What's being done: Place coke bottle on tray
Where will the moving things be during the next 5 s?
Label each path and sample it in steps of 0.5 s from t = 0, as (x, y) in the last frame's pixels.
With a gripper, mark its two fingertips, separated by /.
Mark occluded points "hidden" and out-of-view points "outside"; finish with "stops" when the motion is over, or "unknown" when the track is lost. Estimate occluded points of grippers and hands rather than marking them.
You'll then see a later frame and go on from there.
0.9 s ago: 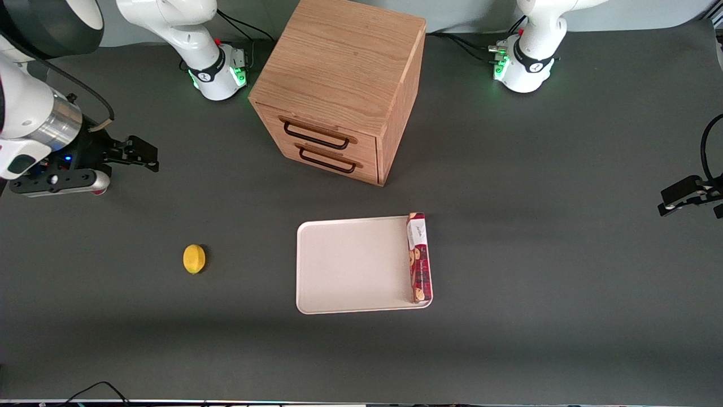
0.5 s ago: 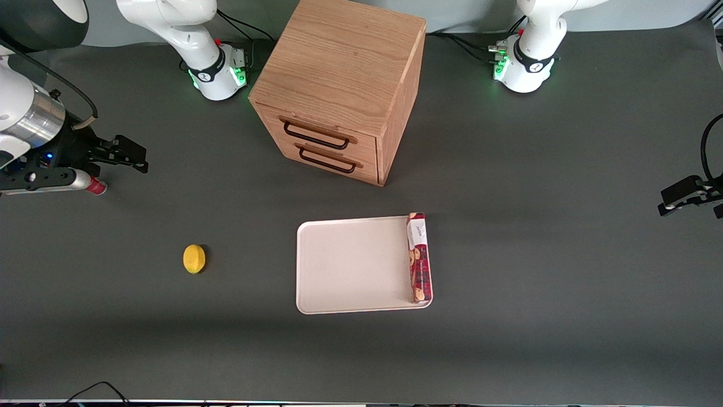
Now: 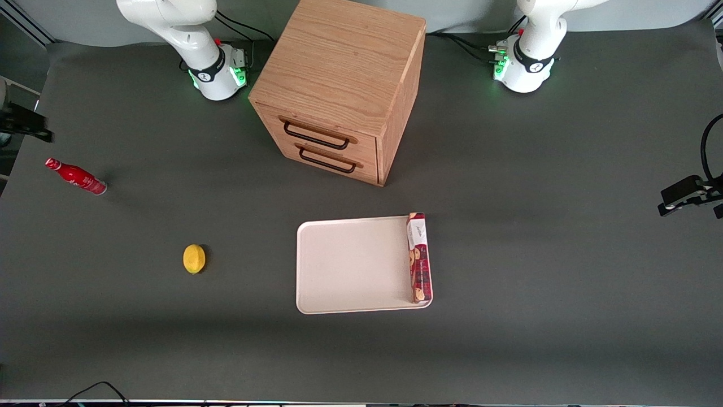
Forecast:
red coke bottle: (79, 177) (79, 177) (79, 177) (79, 177) (79, 177) (78, 179) (56, 176) (51, 162) (139, 172) (239, 211) (279, 226)
gripper: outside/(48, 137) outside/(19, 138) (21, 163)/(55, 154) (33, 168)/(67, 160) (42, 168)/(69, 160) (53, 167)/(63, 164) (32, 165)/(43, 160) outside (105, 143)/(121, 138) (246, 203)/(260, 204) (291, 224)/(303, 226)

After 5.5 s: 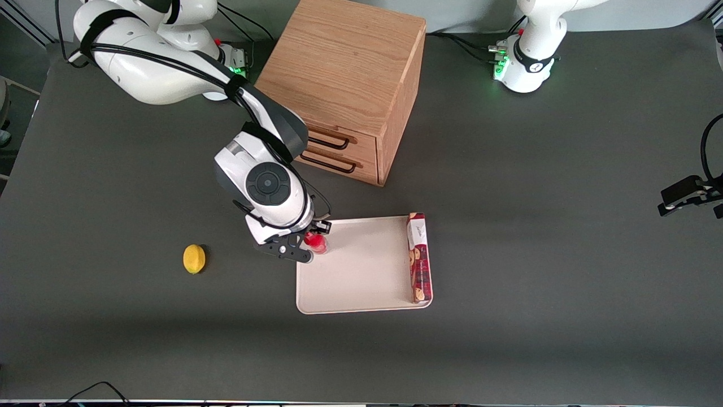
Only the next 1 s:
gripper: (303, 228)/(314, 231) (285, 229)/(317, 238) (172, 169)/(220, 174)

